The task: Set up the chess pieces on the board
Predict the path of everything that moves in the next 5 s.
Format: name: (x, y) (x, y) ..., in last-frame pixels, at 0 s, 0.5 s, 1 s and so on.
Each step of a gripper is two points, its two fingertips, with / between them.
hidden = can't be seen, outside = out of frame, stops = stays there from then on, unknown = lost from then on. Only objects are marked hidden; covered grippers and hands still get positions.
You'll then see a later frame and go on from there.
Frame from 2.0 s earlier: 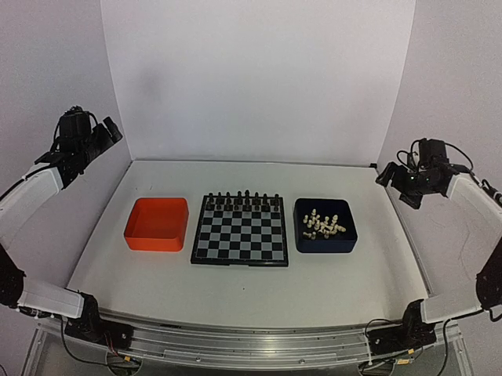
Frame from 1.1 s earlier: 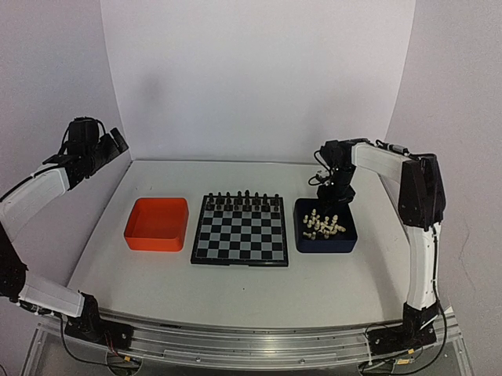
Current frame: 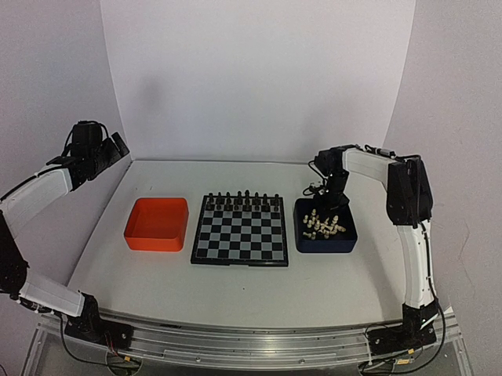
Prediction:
white rook: (326, 221) (325, 221) (307, 219) (279, 234) (275, 247) (276, 250) (278, 252) stops
robot's left gripper: (99, 162)/(122, 144) (99, 162)/(122, 144) (100, 162)/(124, 144) (102, 162)/(125, 145) (102, 166)/(126, 148) (103, 166)/(126, 148) (103, 166)/(127, 148) (102, 166)/(126, 148) (104, 169)/(127, 151) (104, 169)/(128, 151) (107, 171)/(131, 155)
robot's right gripper: (322, 221)/(328, 219) (323, 219)/(326, 218) (312, 204)/(314, 203) (274, 238)/(276, 236) (274, 246)/(276, 244) (275, 250)/(277, 248) (276, 250)/(278, 249) (276, 253)/(280, 250) (268, 252)/(285, 239) (286, 202)/(311, 193) (309, 207)/(329, 206)

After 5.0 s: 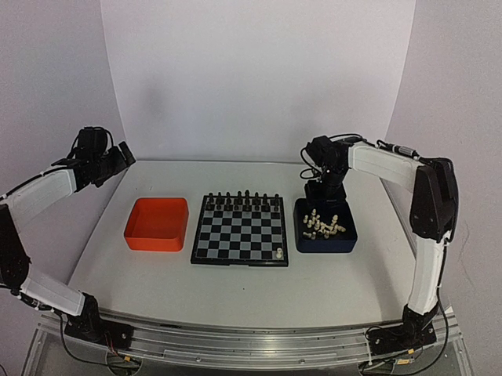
white knight: (317, 225) (317, 225) (317, 225) (317, 225) (320, 218) (303, 218) (264, 233) (262, 243) (267, 249) stops
robot's right gripper: (309, 207)/(329, 206) (314, 220)/(325, 220) (316, 223)/(322, 222) (316, 222)/(319, 222) (322, 221)/(323, 221) (309, 200)/(310, 201) (262, 231)/(263, 231) (258, 240)/(260, 240) (266, 244)/(267, 244) stops

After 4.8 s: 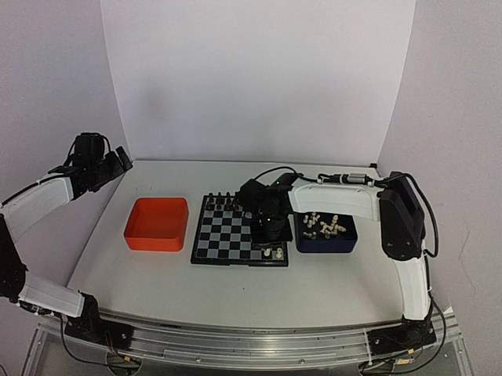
robot's left gripper: (103, 175)/(127, 159) (105, 177)/(129, 161) (105, 178)/(129, 162) (105, 176)/(130, 161) (110, 168)/(133, 152) (124, 163)/(145, 147) (126, 152)/(148, 136) (131, 150)/(154, 135) stops
robot's right gripper: (266, 247)/(268, 247) (267, 248)/(268, 248) (262, 248)/(272, 247) (259, 214)/(291, 209) (309, 198)/(337, 199) (315, 199)/(337, 202) (309, 198)/(330, 200) (312, 202)/(333, 203) (312, 201)/(327, 202) (307, 206)/(319, 207) (310, 210)/(318, 210)

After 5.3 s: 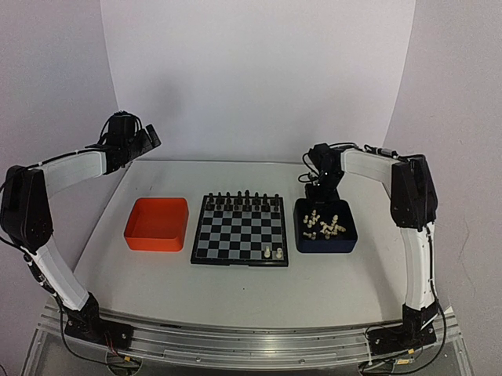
white bishop: (314, 213) (313, 213) (313, 214) (313, 214) (313, 210) (304, 200) (266, 220) (249, 241) (254, 248) (256, 251) (256, 251)
robot's left gripper: (131, 149)/(155, 135) (130, 149)/(154, 136) (129, 148)/(154, 135) (127, 144)/(152, 130) (127, 150)/(152, 136) (128, 156)/(152, 142) (126, 152)/(150, 138) (124, 159)/(148, 146) stops
robot's right gripper: (310, 210)/(316, 210) (311, 210)/(316, 210) (312, 210)/(314, 210) (312, 210)/(314, 210) (312, 207)/(313, 206) (314, 192)/(316, 192) (255, 215)/(257, 214) (250, 240)/(251, 239) (252, 244)/(254, 243) (254, 247)/(255, 246) (252, 249)/(257, 246)

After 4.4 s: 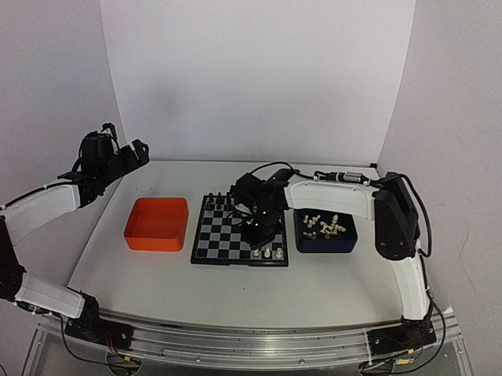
robot's right gripper: (254, 247)/(255, 246) (254, 248)/(256, 247) (248, 250)/(261, 244) (277, 204)/(302, 197) (314, 212)/(330, 203) (317, 220)/(328, 211) (319, 223)/(327, 216) (321, 224)/(327, 219) stops

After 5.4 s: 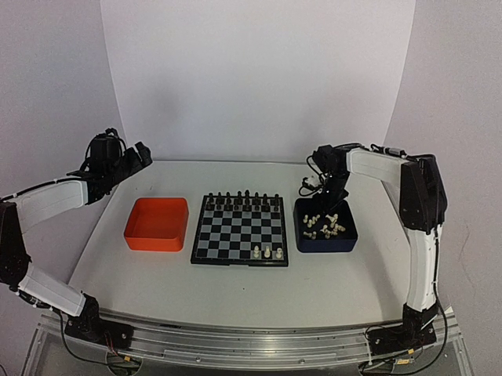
white king: (330, 218) (327, 207) (301, 204) (269, 219) (240, 232) (239, 238) (241, 243) (242, 246) stops
robot's left gripper: (125, 166)/(148, 151) (125, 166)/(149, 151) (129, 163)/(152, 149) (133, 165)/(155, 151) (133, 171)/(155, 157) (131, 176)/(153, 162) (131, 177)/(153, 163) stops
robot's right gripper: (324, 214)/(326, 213) (321, 201)/(323, 200) (297, 196)/(298, 195) (258, 212)/(259, 211) (235, 225)/(236, 224) (235, 234)/(236, 232) (237, 239)/(238, 237) (238, 241)/(239, 238) (238, 242)/(239, 239) stops

